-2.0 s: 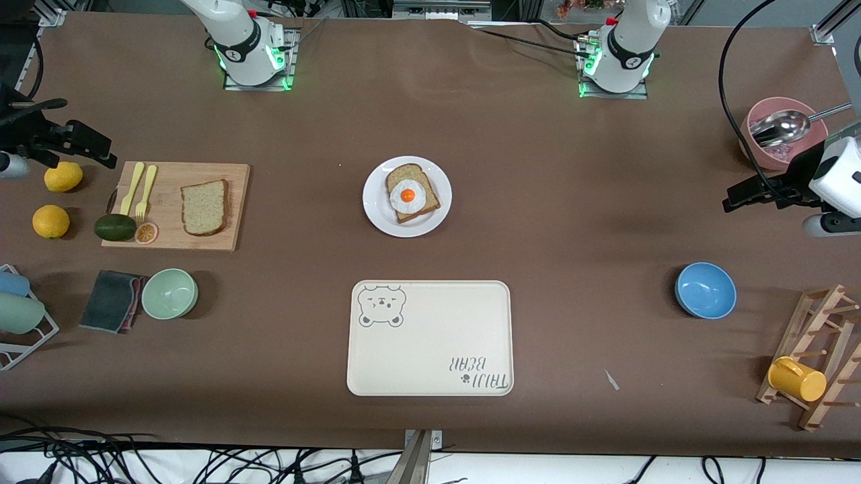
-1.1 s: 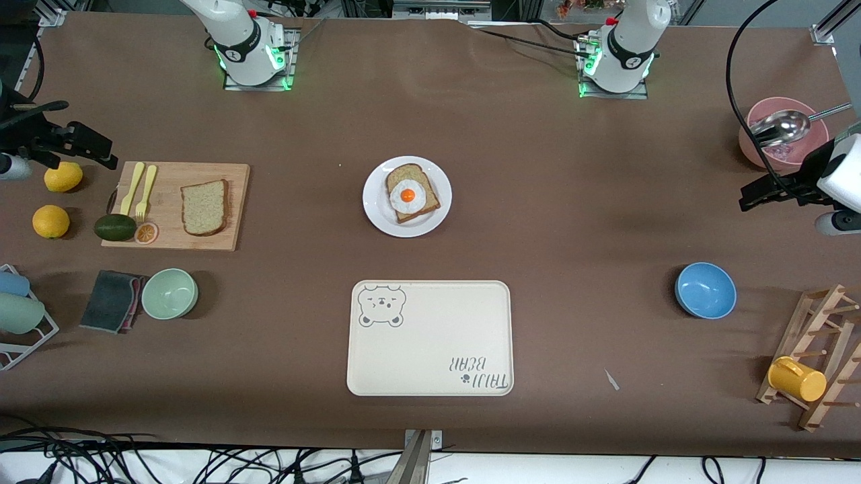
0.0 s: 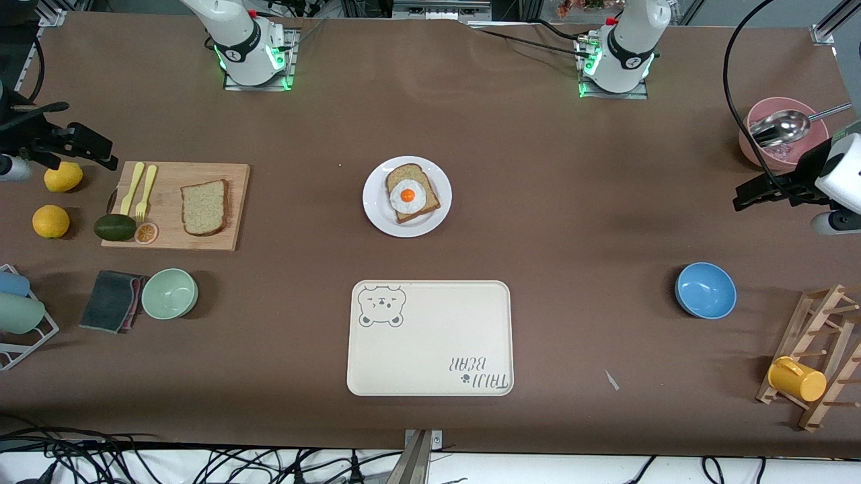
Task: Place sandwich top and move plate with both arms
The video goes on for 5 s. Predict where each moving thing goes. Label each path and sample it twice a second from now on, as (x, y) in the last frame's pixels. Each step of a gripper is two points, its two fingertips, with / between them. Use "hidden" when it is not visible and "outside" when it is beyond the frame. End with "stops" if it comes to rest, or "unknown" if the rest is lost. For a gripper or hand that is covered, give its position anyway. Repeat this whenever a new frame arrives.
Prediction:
plain bread slice: (203, 207) (203, 207) (203, 207) (203, 207) (203, 207) (203, 207) (203, 207) (203, 206) (201, 200) (231, 189) (293, 174)
robot's right gripper: (61, 165)/(113, 165) (63, 167)/(115, 167) (65, 168)/(116, 171) (96, 197)/(142, 199) (146, 222)/(188, 228) (187, 224)/(223, 230) (197, 225)/(230, 232) (207, 223)/(219, 226) (203, 221)/(208, 223) (204, 221)/(207, 222) (277, 197)/(280, 198)

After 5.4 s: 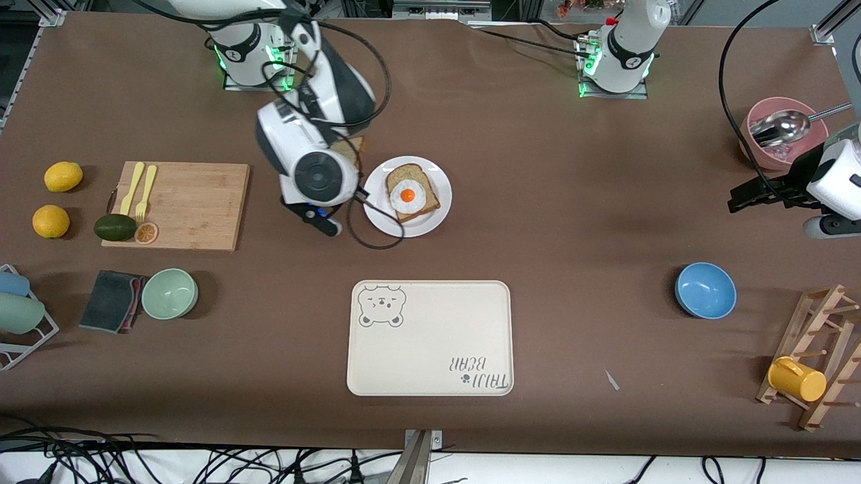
plain bread slice: (340, 163) (400, 188) (402, 195) stops
robot's left gripper: (731, 207)/(782, 203) (730, 206)/(781, 203) (730, 206)/(781, 203) (730, 206)/(781, 203) (730, 206)/(781, 203) (729, 206)/(780, 203) (727, 205)/(778, 202) (719, 201)/(770, 199) (702, 198)/(751, 197) (671, 198)/(712, 199) (614, 202)/(647, 204)
robot's right gripper: (343, 180)/(346, 182) (397, 194)/(399, 196) (405, 202)/(415, 211) (394, 207)/(424, 230) (334, 228)/(372, 245) (230, 239)/(277, 246) (130, 213)/(178, 217) (65, 169)/(117, 175) stops

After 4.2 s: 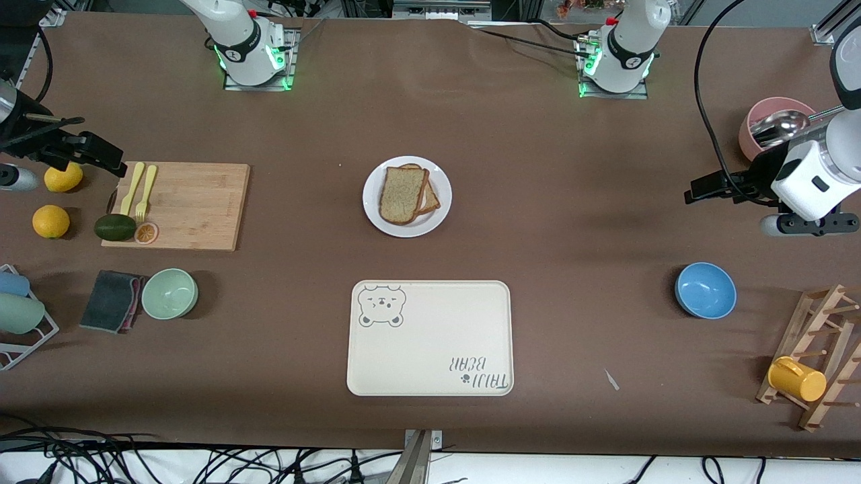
robot's left gripper: (687, 198)/(732, 198) (644, 198)/(681, 200) (600, 204)/(631, 207) (569, 205)/(591, 210) (538, 203)/(555, 209) (516, 198)/(530, 206) (491, 193)/(502, 204) (466, 191)/(480, 203) (441, 180)/(456, 193) (439, 181)/(454, 193) (434, 180)/(445, 190)

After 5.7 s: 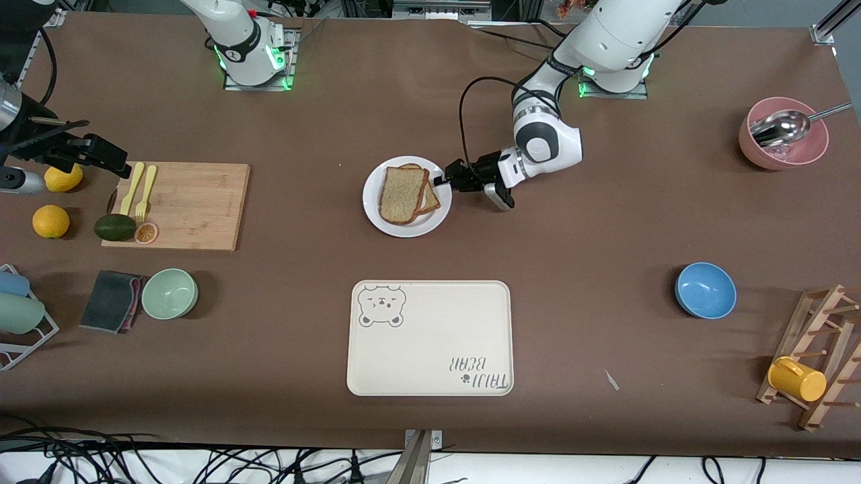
plain bread slice: (402, 195) (400, 191) (397, 187) (398, 188) (401, 193) (407, 207) (412, 221) (416, 240) (421, 269) (425, 304) (426, 324)
white round plate: (406, 196) (406, 194) (405, 193) (406, 194) (410, 199) (417, 212) (423, 226) (428, 246) (433, 274) (437, 307) (438, 326)
bread slice with fried egg: (412, 194) (410, 192) (409, 190) (410, 191) (414, 195) (421, 208) (428, 222) (433, 242) (439, 270) (444, 302) (445, 320)
robot's left gripper: (434, 183)/(440, 188) (435, 185)/(438, 187) (436, 186)/(437, 187) (436, 186)/(437, 187) (440, 191)/(441, 191) (450, 203)/(451, 203) (455, 215)/(456, 215) (456, 227)/(457, 227) (468, 260)/(469, 261) (470, 291)/(470, 291) (466, 305)/(467, 305)

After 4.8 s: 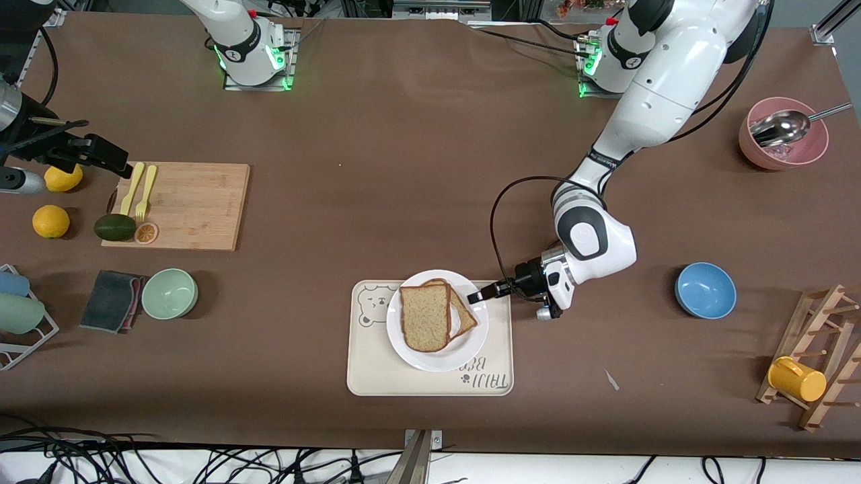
plain bread slice: (425, 317) (426, 331) stops
white round plate: (437, 320) (439, 333) stops
bread slice with fried egg: (444, 315) (445, 327) stops
robot's left gripper: (467, 300)/(468, 300) (468, 312)/(469, 312) (466, 316)/(467, 316) (468, 319)/(472, 318) (469, 323)/(482, 321) (473, 326)/(491, 324) (480, 319)/(502, 320) (495, 307)/(520, 310) (544, 296)/(572, 302) (617, 277)/(651, 288) (679, 251)/(723, 262)

